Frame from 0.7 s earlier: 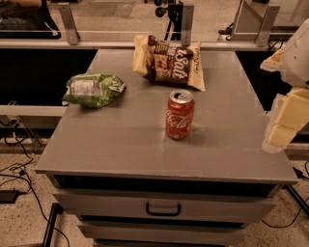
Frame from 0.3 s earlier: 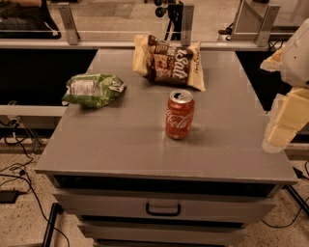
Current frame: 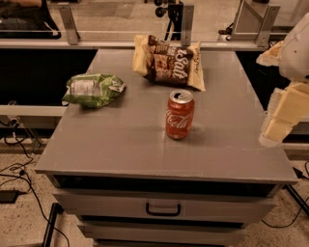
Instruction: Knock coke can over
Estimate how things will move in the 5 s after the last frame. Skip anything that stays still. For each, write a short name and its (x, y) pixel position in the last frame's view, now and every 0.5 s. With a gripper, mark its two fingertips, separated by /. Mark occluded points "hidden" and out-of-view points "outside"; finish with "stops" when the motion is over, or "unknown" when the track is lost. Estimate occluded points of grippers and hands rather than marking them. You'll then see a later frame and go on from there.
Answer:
robot gripper: (267, 143)/(258, 61) (238, 126)/(234, 49) (217, 119)/(215, 45) (205, 120)/(203, 49) (200, 126)/(199, 60) (192, 130)/(192, 71) (187, 133)/(189, 79) (184, 140)/(190, 87) (179, 140)/(186, 93) (173, 131)/(180, 100) (170, 125)/(177, 105)

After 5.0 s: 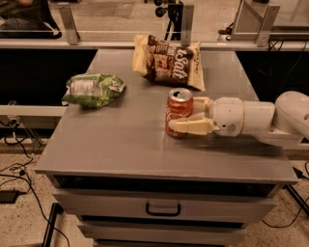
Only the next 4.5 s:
red Coca-Cola can: (179, 113) (182, 105) (189, 87) (202, 77) (211, 87) (217, 106) (217, 116) (214, 120) (206, 124) (199, 126)
robot gripper: (170, 125)/(177, 105) (173, 117)/(179, 96) (180, 101)/(186, 79) (195, 93)/(198, 73) (205, 103)/(206, 83) (214, 122)/(212, 101) (215, 131)/(212, 110) (213, 136)/(209, 114) (217, 144)/(208, 105) (221, 150)/(208, 94)

